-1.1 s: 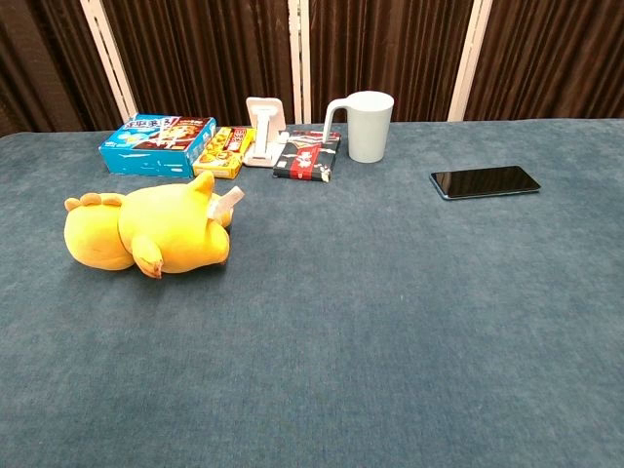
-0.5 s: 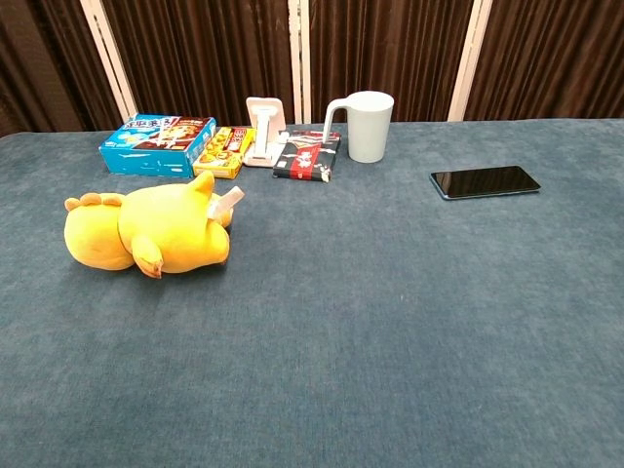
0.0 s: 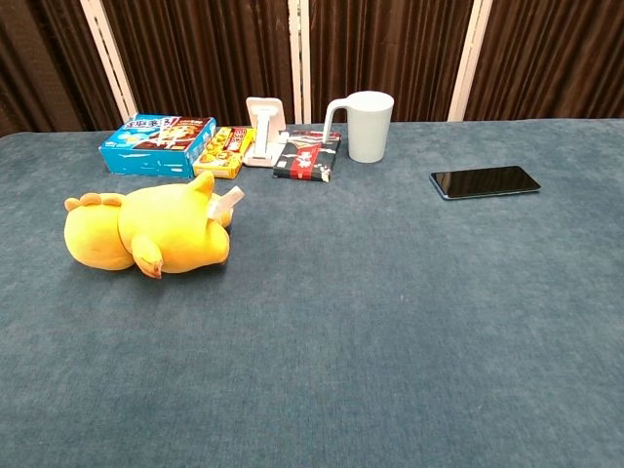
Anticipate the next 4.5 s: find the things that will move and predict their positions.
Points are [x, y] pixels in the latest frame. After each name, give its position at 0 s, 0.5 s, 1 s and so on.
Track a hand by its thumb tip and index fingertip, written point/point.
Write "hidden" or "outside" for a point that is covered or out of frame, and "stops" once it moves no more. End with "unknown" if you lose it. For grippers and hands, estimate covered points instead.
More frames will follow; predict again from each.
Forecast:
yellow plush toy: [152, 228] [152, 228] [152, 228] [157, 230] [163, 233] [158, 230] [150, 225] [144, 217] [148, 225] [148, 225]
left robot hand: outside [0, 138]/[28, 97] [86, 182]/[143, 146] [128, 204]/[178, 169] [156, 220]/[203, 183] [163, 215]/[209, 177] [123, 218]/[169, 180] [82, 191]/[132, 158] [37, 162]/[94, 119] outside

